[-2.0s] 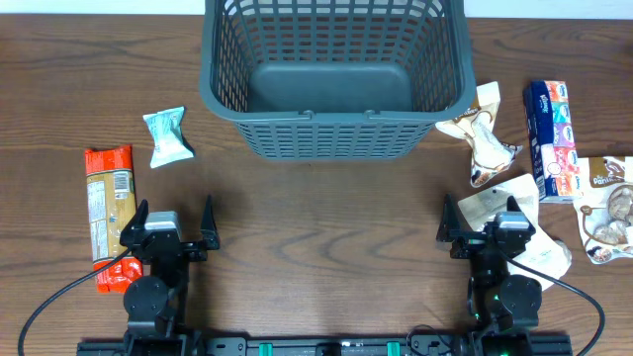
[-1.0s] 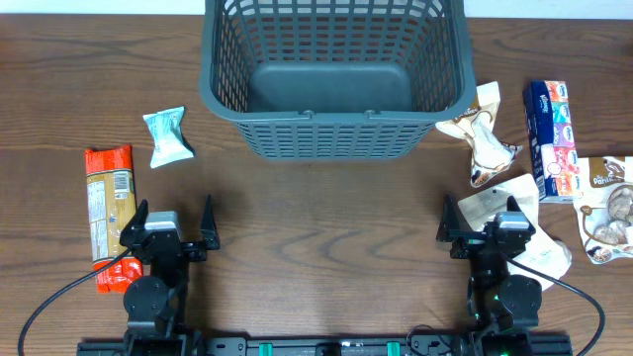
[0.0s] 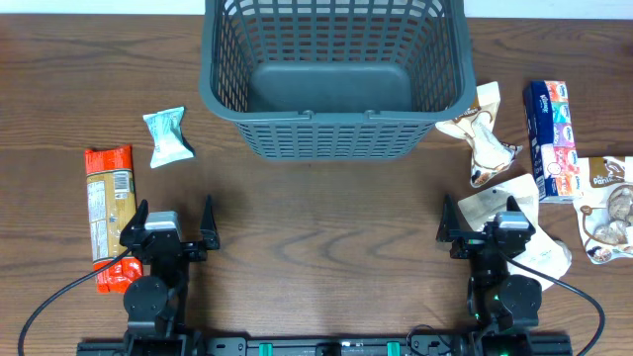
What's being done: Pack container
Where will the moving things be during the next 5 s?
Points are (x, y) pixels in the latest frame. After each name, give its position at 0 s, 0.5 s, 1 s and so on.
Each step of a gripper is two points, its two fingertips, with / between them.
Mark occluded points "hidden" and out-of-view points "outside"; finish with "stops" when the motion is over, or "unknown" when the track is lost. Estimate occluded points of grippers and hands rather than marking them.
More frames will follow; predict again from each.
robot's right gripper: (451, 196)/(504, 198) (443, 208)/(493, 210) (456, 228)/(513, 230) (500, 209)/(569, 206) (511, 183)/(571, 169) (510, 202)/(560, 190) (515, 218)/(563, 206) (499, 244)/(544, 231) (505, 230)/(542, 221) (503, 230)/(534, 223) (512, 219)/(520, 218)

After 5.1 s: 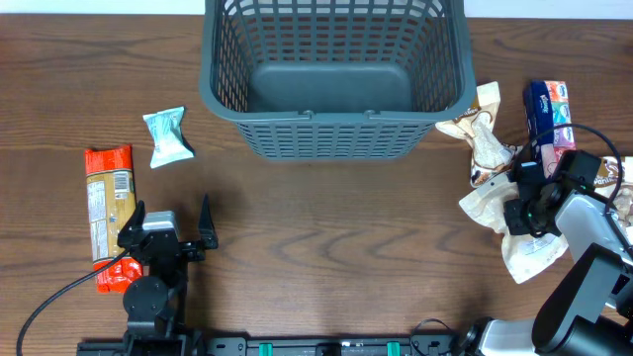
plain cream pouch: (516, 225) (521, 208) (548, 155) (530, 77) (454, 14) (322, 52) (318, 86) stops
robot's right gripper: (511, 219)/(520, 217) (509, 214)/(516, 214) (545, 160)/(552, 161) (593, 51)/(602, 51) outside (335, 57)/(337, 50) (324, 86)/(341, 38) (397, 11)/outside (514, 50)/(572, 52) (480, 95)/(526, 100) (465, 143)/(508, 143)

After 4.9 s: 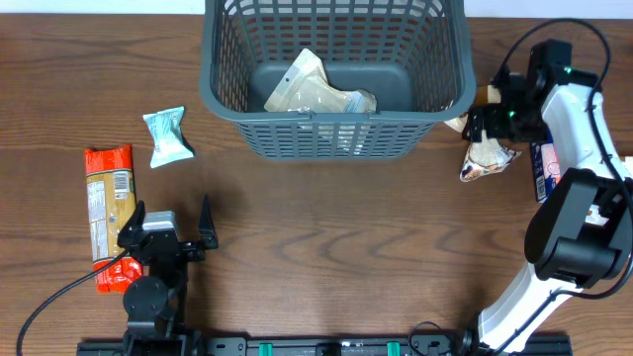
plain cream pouch: (318, 90) (318, 90) (318, 90) (318, 90) (318, 90) (318, 90) (318, 90) (321, 94) (333, 102) stops
crumpled beige and brown pouch: (483, 133) (485, 133) (483, 130) (485, 122) (503, 60) (449, 20) (323, 37) (327, 64) (340, 82) stops
robot's right gripper: (467, 136)/(511, 136) (458, 158)/(499, 153) (471, 153)/(482, 151) (471, 151)/(481, 150) (521, 53)/(535, 52) (402, 51)/(410, 37) (354, 61)/(356, 47) (351, 74)/(357, 44) (371, 64)/(390, 31) (571, 20)/outside (603, 113)/outside

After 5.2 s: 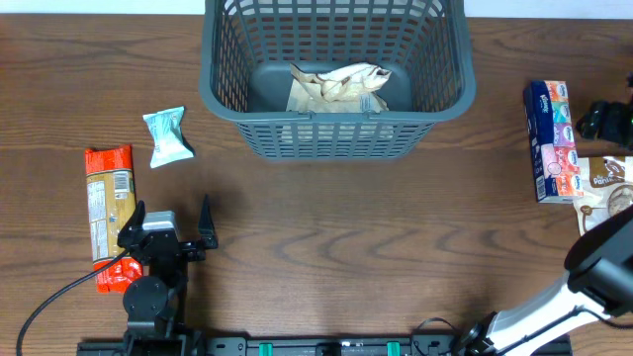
blue tissue multipack: (552, 141) (552, 141) (552, 141) (552, 140) (551, 138) (550, 122) (536, 54) (461, 21) (377, 35) (355, 52) (345, 60)
robot's right gripper: (582, 127)/(627, 139) (532, 128)/(577, 130) (530, 128)/(575, 126) (534, 138)/(579, 138) (533, 148)/(556, 149) (534, 141)/(543, 142) (540, 31)/(553, 28) (427, 6)/outside (376, 39)/(379, 25) (361, 73)/(367, 42) (356, 54)/(368, 16)

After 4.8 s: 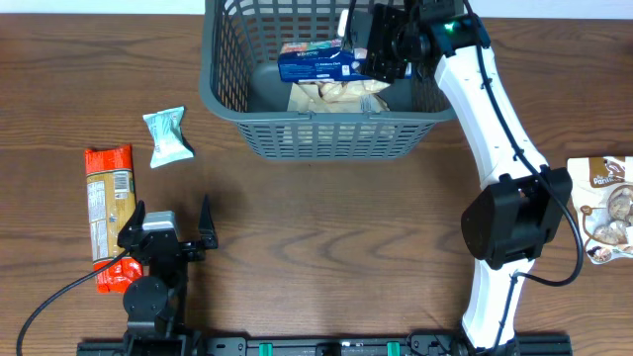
mushroom pouch with brown label: (605, 209) (605, 209) (605, 209) (605, 209) (605, 209) (605, 209) (605, 209) (607, 210) (605, 208) (596, 198) (571, 98)
robot's right gripper: (358, 64)/(367, 27) outside (624, 21)/outside outside (627, 169)/outside (599, 195)/outside (610, 208)/outside (596, 215)/outside (594, 211)/(625, 218) (597, 202)/(603, 204) (567, 99)/(574, 99)

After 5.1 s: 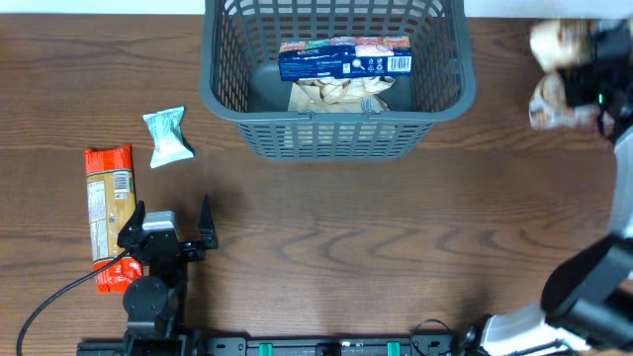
mushroom pouch with brown label: (566, 73) (463, 25) (380, 32) (366, 59) (354, 79) (364, 87) stops
robot's left gripper: (145, 202)/(200, 199) (145, 202)/(200, 199) (145, 202)/(200, 199) (145, 202)/(200, 199) (145, 202)/(200, 199) (145, 202)/(200, 199) (147, 218)/(201, 213) (122, 182)/(183, 175) (107, 137)/(165, 128) (111, 115)/(165, 106) (122, 114)/(172, 106)
robot's right gripper: (568, 60)/(576, 58) outside (383, 8)/outside (366, 64)/(368, 58) (354, 99)/(374, 56) (349, 39)/outside outside (562, 74)/(613, 96) (489, 127)/(531, 144) (485, 126)/(528, 140) (501, 138)/(544, 155)

